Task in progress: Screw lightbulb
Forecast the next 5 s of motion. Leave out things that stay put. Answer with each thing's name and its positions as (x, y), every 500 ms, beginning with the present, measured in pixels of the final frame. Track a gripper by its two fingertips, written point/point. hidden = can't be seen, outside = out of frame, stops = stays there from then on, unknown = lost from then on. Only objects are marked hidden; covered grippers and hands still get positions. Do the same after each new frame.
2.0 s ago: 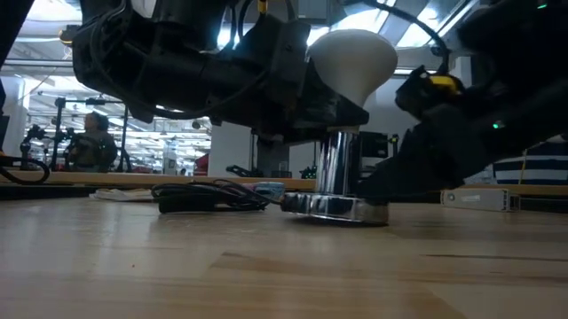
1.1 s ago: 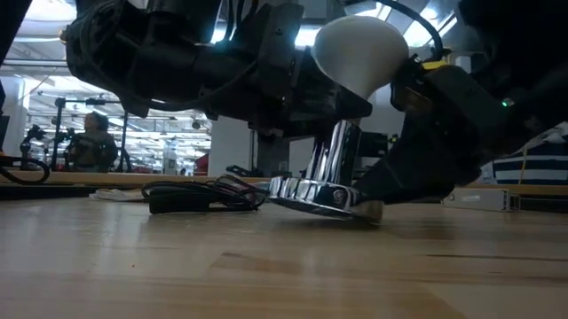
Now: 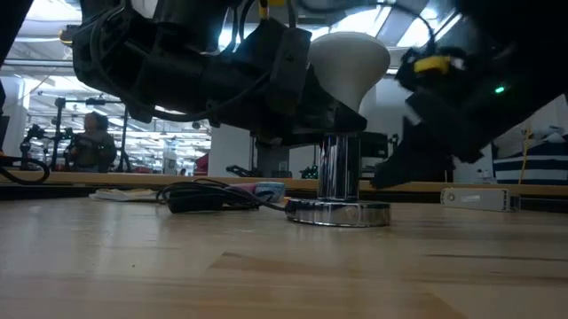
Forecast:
white light bulb: (348, 76) (349, 74) (347, 75) (346, 74) (345, 72) (349, 68) (346, 68) (338, 70) (331, 72) (328, 70) (329, 66)
chrome lamp socket base: (338, 188) (336, 188) (337, 189) (334, 189) (331, 189) (320, 184) (317, 183) (320, 186) (323, 189) stops
robot's left gripper: (349, 141)/(361, 133) (349, 141)/(360, 133) (348, 141)/(360, 133) (348, 139)/(360, 131) (346, 140)/(358, 133) (344, 138)/(357, 132) (342, 136)/(355, 129) (341, 137)/(354, 130) (334, 155)/(347, 148) (336, 150)/(349, 142) (337, 148)/(350, 139)
robot's right gripper: (376, 163)/(387, 164) (372, 184)/(381, 186) (383, 176)/(391, 182) (379, 172)/(393, 176) (357, 198)/(373, 205) (357, 178)/(373, 196) (310, 148)/(332, 172) (354, 141)/(373, 159) (389, 167)/(406, 168) (355, 178)/(372, 179) (355, 180)/(369, 183)

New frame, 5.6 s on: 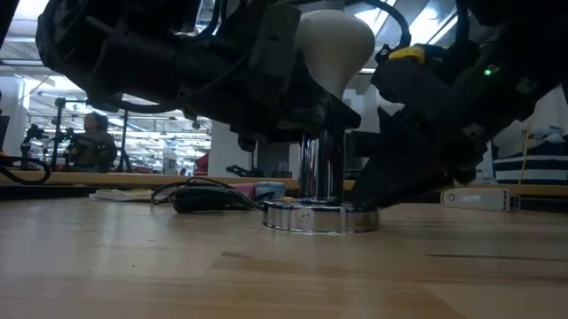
white light bulb: (330, 61) (320, 57) (318, 61) (322, 64) (327, 65) (333, 65) (339, 58) (337, 49) (335, 37) (333, 25) (326, 23)
chrome lamp socket base: (321, 191) (293, 187) (289, 183) (295, 181) (300, 181) (306, 179) (326, 150) (350, 94) (350, 71) (351, 49) (361, 52)
black power cord with switch: (208, 196) (196, 196) (197, 196) (200, 196) (203, 196) (211, 196) (231, 197) (264, 199) (268, 200) stops
robot's left gripper: (337, 146)/(350, 139) (332, 147)/(345, 140) (327, 150)/(341, 144) (339, 128)/(353, 117) (341, 132)/(355, 119) (341, 128)/(355, 119) (367, 103)/(379, 88) (389, 38)/(394, 1) (391, 29)/outside (388, 4)/outside (388, 9)/outside
robot's right gripper: (358, 184)/(374, 191) (317, 177)/(340, 193) (310, 136)/(336, 167) (345, 128)/(367, 155) (360, 150)/(376, 166) (378, 164)/(388, 170) (450, 147)/(450, 139) (419, 117)/(403, 101) (400, 86)/(385, 66) (390, 60)/(377, 44) (382, 45)/(377, 40)

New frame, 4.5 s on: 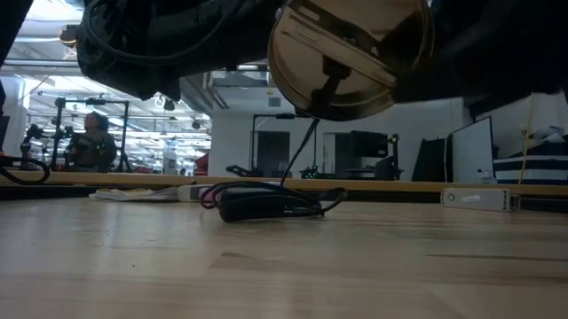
white light bulb: (333, 25) (326, 23) (320, 26) (313, 38) (302, 73) (297, 97) (297, 115) (326, 55) (339, 36) (342, 44) (342, 43)
chrome lamp socket base: (351, 49) (361, 52) (379, 55) (398, 63) (402, 88) (391, 118) (370, 152) (362, 125) (348, 141) (328, 188) (328, 189)
black power cord with switch: (271, 200) (269, 201) (271, 202) (274, 202) (278, 203) (280, 203) (280, 204) (288, 198) (290, 194) stops
robot's left gripper: (388, 4)/outside (388, 9)/outside (391, 47)/(394, 8) (387, 52)/(391, 19) (382, 91)/(388, 60) (365, 155)/(375, 127) (356, 174)/(369, 148) (362, 111)/(369, 91) (370, 63)/(377, 50) (366, 114)/(375, 106) (364, 117)/(374, 109)
robot's right gripper: (390, 60)/(377, 44) (382, 45)/(377, 40) (407, 66)/(397, 59) (437, 41)/(422, 35) (459, 59)/(441, 55) (471, 94)/(449, 93) (451, 93)/(416, 93) (434, 14)/(408, 20) (484, 53)/(468, 48) (387, 138)/(394, 135) (354, 170)/(363, 175)

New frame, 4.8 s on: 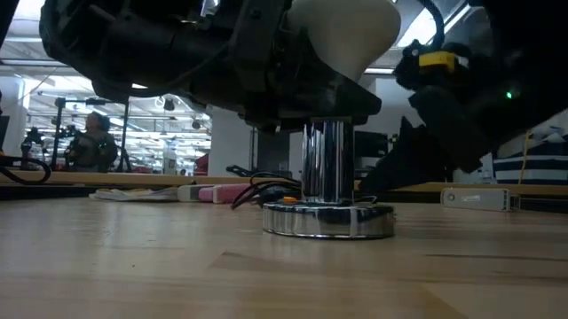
white light bulb: (342, 43) (342, 43) (342, 43) (339, 43) (332, 50) (327, 50) (323, 47) (328, 50) (335, 53) (329, 54) (331, 56)
chrome lamp socket base: (328, 189) (328, 189) (328, 189) (326, 189) (314, 188) (311, 188) (312, 187) (295, 179) (272, 170) (297, 183) (313, 189)
black power cord with switch: (288, 191) (288, 191) (288, 189) (288, 192) (379, 202) (418, 205) (439, 206) (452, 211) (461, 217) (484, 223) (506, 225)
robot's left gripper: (365, 116)/(374, 108) (364, 118)/(373, 110) (364, 120)/(373, 112) (359, 122)/(369, 115) (347, 124)/(358, 118) (341, 125)/(353, 120) (342, 115)/(355, 109) (344, 110)/(357, 103) (344, 114)/(356, 108) (341, 117)/(357, 109) (339, 119)/(359, 107)
robot's right gripper: (361, 167)/(370, 167) (343, 180)/(354, 190) (338, 184)/(349, 192) (351, 196)/(352, 197) (405, 208)/(405, 208) (339, 129)/(339, 129) (381, 117)/(381, 117) (339, 204)/(340, 204) (292, 175)/(293, 175) (339, 210)/(339, 210) (400, 213)/(400, 212)

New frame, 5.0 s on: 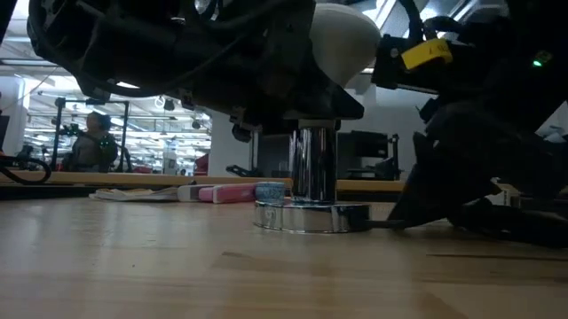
chrome lamp socket base: (313, 189) (313, 189) (312, 189) (312, 189) (312, 189) (310, 185) (306, 179) (302, 174) (307, 179) (312, 185) (314, 186)
black power cord with switch: (506, 225) (510, 225) (510, 225) (483, 227) (455, 228) (442, 233) (438, 241) (435, 248) (366, 232) (298, 216) (283, 211)
robot's left gripper: (339, 119)/(359, 107) (340, 116)/(359, 105) (324, 118)/(343, 108) (324, 118)/(337, 112) (324, 123)/(338, 116) (323, 122)/(337, 114) (327, 115)/(340, 106) (327, 116)/(341, 106) (323, 127)/(338, 120) (324, 125)/(338, 116) (325, 116)/(338, 105)
robot's right gripper: (400, 213)/(400, 212) (422, 216)/(422, 216) (424, 218)/(424, 218) (394, 215)/(394, 215) (266, 208)/(267, 208) (329, 146)/(329, 146) (371, 155)/(371, 155) (352, 195)/(353, 195) (323, 149)/(324, 150) (373, 124)/(373, 124) (338, 136)/(338, 136)

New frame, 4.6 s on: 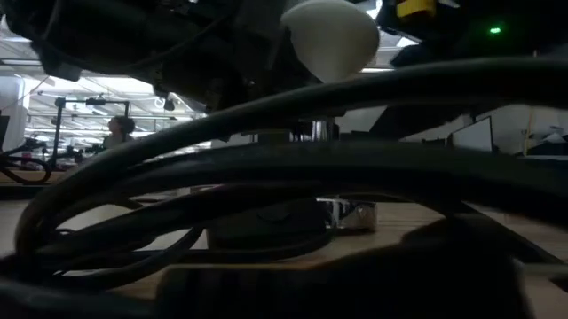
white light bulb: (328, 50) (326, 49) (324, 48) (322, 48) (322, 48) (323, 48) (324, 48) (329, 49) (340, 53) (336, 55) (341, 40)
chrome lamp socket base: (313, 186) (314, 186) (314, 186) (314, 186) (314, 186) (316, 184) (318, 181) (311, 179) (290, 178) (303, 182) (318, 185)
black power cord with switch: (284, 213) (283, 211) (281, 210) (280, 208) (280, 208) (280, 208) (280, 208) (231, 207) (111, 206) (100, 219) (101, 219)
robot's left gripper: (327, 119)/(341, 109) (324, 117)/(338, 106) (324, 121)/(338, 109) (323, 122)/(337, 111) (322, 123)/(336, 112) (325, 116)/(340, 103) (327, 114)/(341, 101) (327, 116)/(341, 104) (324, 120)/(338, 110) (322, 124)/(336, 116) (341, 115)/(353, 102)
robot's right gripper: (369, 122)/(369, 122) (341, 139)/(341, 139) (410, 146)/(410, 145) outside outside (456, 87)/(456, 88) (385, 177)/(385, 177) (338, 193)/(338, 193) (346, 192)/(346, 192) (348, 162)/(348, 162) (356, 160)/(356, 160)

